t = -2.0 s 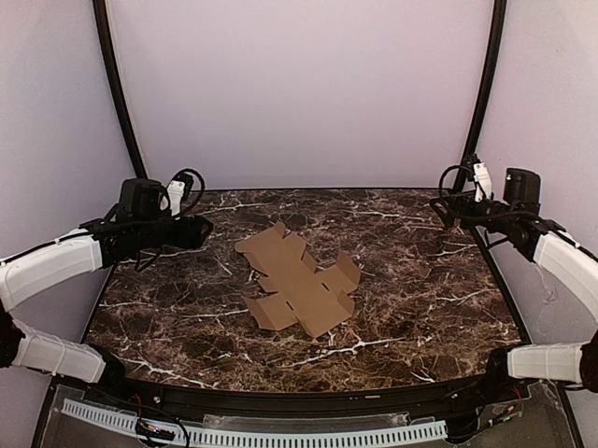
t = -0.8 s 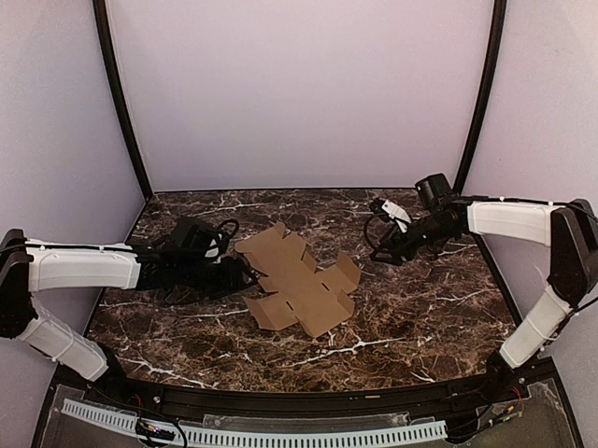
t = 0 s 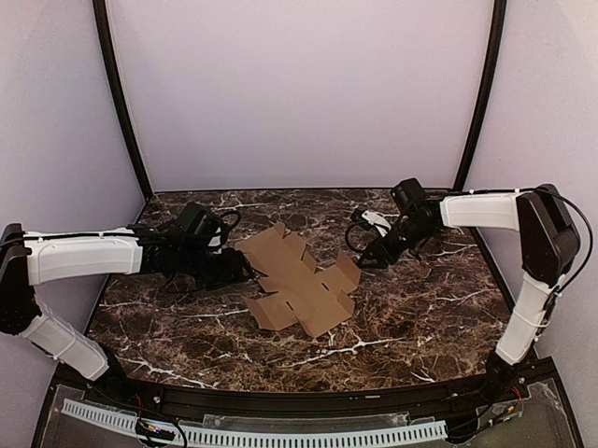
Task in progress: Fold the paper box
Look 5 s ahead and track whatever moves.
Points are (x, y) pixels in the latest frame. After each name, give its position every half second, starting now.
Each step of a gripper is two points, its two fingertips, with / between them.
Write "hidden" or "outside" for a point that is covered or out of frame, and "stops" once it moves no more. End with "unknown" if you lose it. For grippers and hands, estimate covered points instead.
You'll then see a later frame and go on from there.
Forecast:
brown cardboard box blank: (298, 282) (298, 282) (298, 282) (298, 282) (298, 283) (299, 290) (290, 313) (290, 315) (291, 317) (294, 325) (304, 319)
left gripper: (253, 271)/(254, 277) (242, 274)/(243, 280) (235, 275)/(235, 280) (247, 296)/(248, 302) (269, 312)/(267, 317) (283, 315)/(280, 320) (275, 270)/(272, 275) (308, 263)/(304, 267) (313, 267)/(309, 270) (292, 260)/(287, 264) (282, 251)/(278, 255)
right gripper: (357, 263)/(360, 268) (356, 260)/(359, 264) (356, 258)/(359, 263) (354, 261)/(356, 266) (350, 258)/(353, 262) (341, 240)/(345, 244) (333, 242)/(338, 246) (370, 243)/(375, 247) (392, 268)/(396, 273) (384, 266)/(388, 271) (366, 256)/(370, 260)

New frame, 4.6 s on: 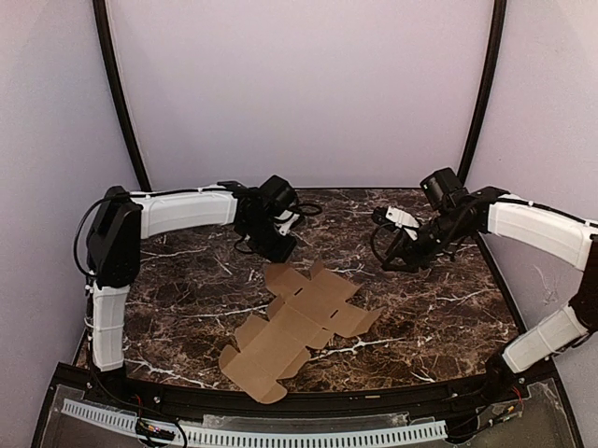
brown cardboard box blank: (294, 327) (307, 316) (316, 308) (318, 307) (320, 306) (323, 310) (327, 306) (331, 303) (325, 305) (334, 314) (332, 302)
left gripper: (287, 259)/(281, 262) (280, 249)/(277, 253) (275, 242)/(274, 247) (276, 242)/(274, 247) (276, 243)/(275, 247) (276, 246)/(274, 251) (267, 244)/(265, 248) (257, 242)/(256, 245) (252, 260)/(251, 264) (274, 278)/(273, 283) (293, 276)/(292, 279)
right gripper: (382, 266)/(386, 271) (360, 252)/(364, 256) (345, 243)/(349, 246) (344, 242)/(347, 246) (342, 242)/(345, 246) (339, 235)/(343, 239) (339, 239)/(343, 242) (338, 242)/(344, 245) (332, 252)/(337, 255) (332, 281)/(337, 284) (327, 279)/(332, 284)

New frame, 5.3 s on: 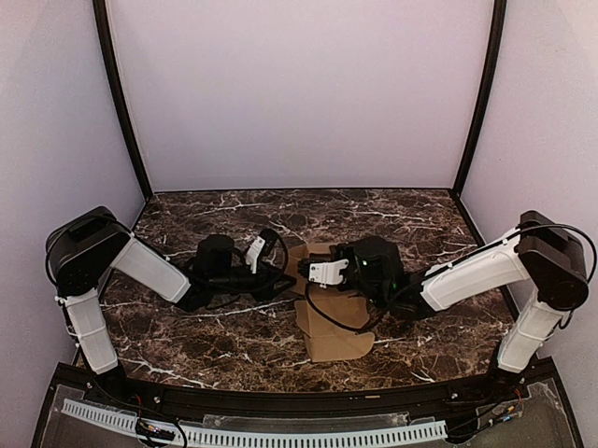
brown cardboard box blank: (334, 302) (335, 309) (337, 315) (343, 315) (345, 315) (346, 317) (347, 324) (342, 325) (337, 326) stops
left gripper: (296, 279)/(295, 283) (299, 284)/(298, 287) (307, 286)/(306, 290) (314, 284)/(313, 288) (315, 284)/(314, 289) (317, 288)/(316, 292) (316, 300)/(315, 304) (322, 299)/(321, 304) (328, 299)/(326, 303) (330, 296)/(328, 302) (331, 294)/(329, 299)
right gripper: (330, 284)/(335, 288) (331, 286)/(335, 290) (334, 290)/(338, 295) (339, 277)/(344, 282) (338, 232)/(341, 235) (344, 261)/(348, 264) (348, 275)/(351, 279) stops

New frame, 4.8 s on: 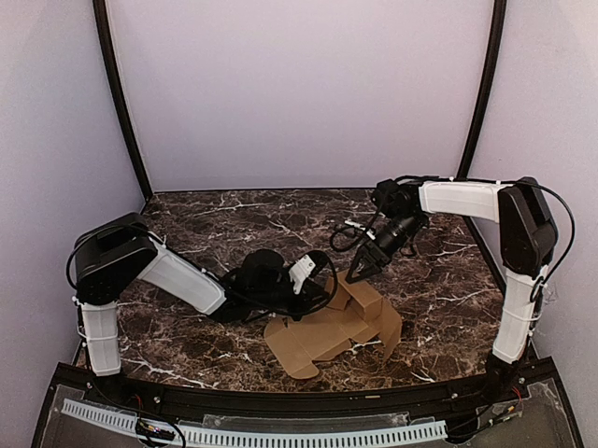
brown cardboard box blank: (335, 323) (334, 320) (331, 316) (320, 311) (310, 306) (310, 306) (314, 306) (320, 308) (330, 309) (327, 310) (323, 313)
left gripper: (331, 295)/(329, 301) (332, 292)/(330, 298) (331, 288)/(330, 294) (328, 281)/(327, 288) (328, 278)/(327, 285) (329, 279)/(328, 285) (334, 276)/(333, 281) (341, 275)/(339, 280) (338, 275)/(336, 283) (327, 272)/(325, 281) (318, 276)/(317, 284)
right gripper: (346, 279)/(349, 283) (345, 278)/(349, 282) (345, 279)/(349, 282) (347, 281)/(351, 285) (348, 283)/(353, 287) (348, 283)/(353, 287) (350, 282)/(355, 287) (351, 282)/(356, 286) (351, 276)/(356, 279) (367, 252)/(370, 257) (355, 239)/(359, 243)

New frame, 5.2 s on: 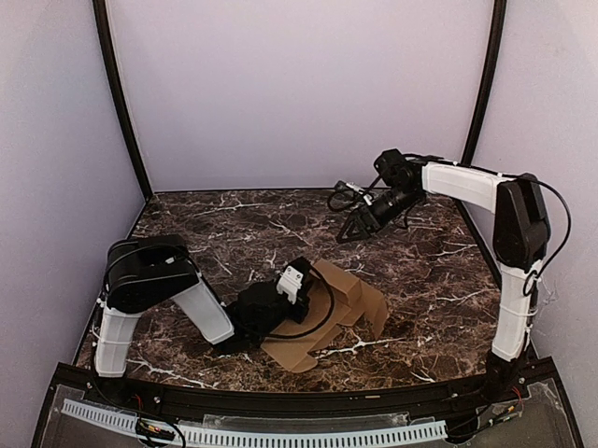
left gripper: (315, 280)/(314, 287) (317, 279)/(316, 287) (315, 277)/(314, 285) (313, 283)/(312, 291) (310, 283)/(310, 290) (308, 282)/(306, 288) (310, 278)/(308, 284) (316, 272)/(314, 278) (322, 268)/(320, 274) stops
right gripper: (336, 239)/(340, 243) (318, 256)/(322, 259) (317, 260)/(320, 264) (311, 267)/(315, 271) (332, 266)/(336, 270) (361, 263)/(365, 267) (380, 268)/(384, 272) (388, 282)/(392, 285) (396, 294)/(399, 298) (393, 303)/(397, 307) (374, 308)/(379, 313)

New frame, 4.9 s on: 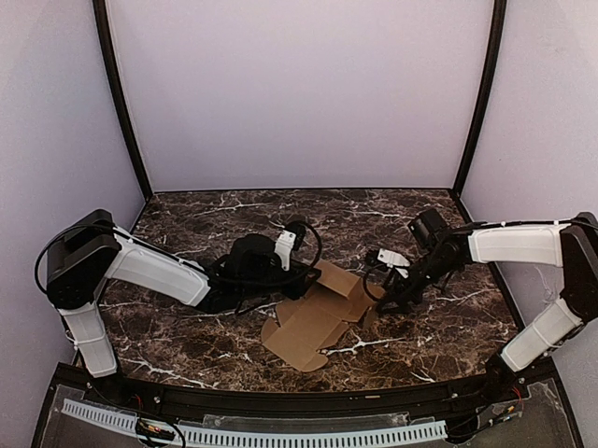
brown cardboard box blank: (323, 315) (322, 313) (321, 313) (323, 314) (328, 318) (335, 311) stops
left gripper: (321, 271)/(320, 276) (321, 271)/(320, 276) (332, 251)/(330, 256) (344, 237)/(341, 242) (326, 269)/(323, 274) (301, 273)/(299, 278) (309, 236)/(307, 240) (314, 257)/(311, 262) (317, 272)/(314, 276) stops
right gripper: (376, 308)/(380, 313) (369, 310)/(373, 315) (367, 310)/(371, 315) (371, 308)/(375, 312) (365, 300)/(370, 305) (348, 270)/(352, 274) (361, 263)/(365, 267) (354, 277)/(359, 281) (348, 283)/(353, 288) stops

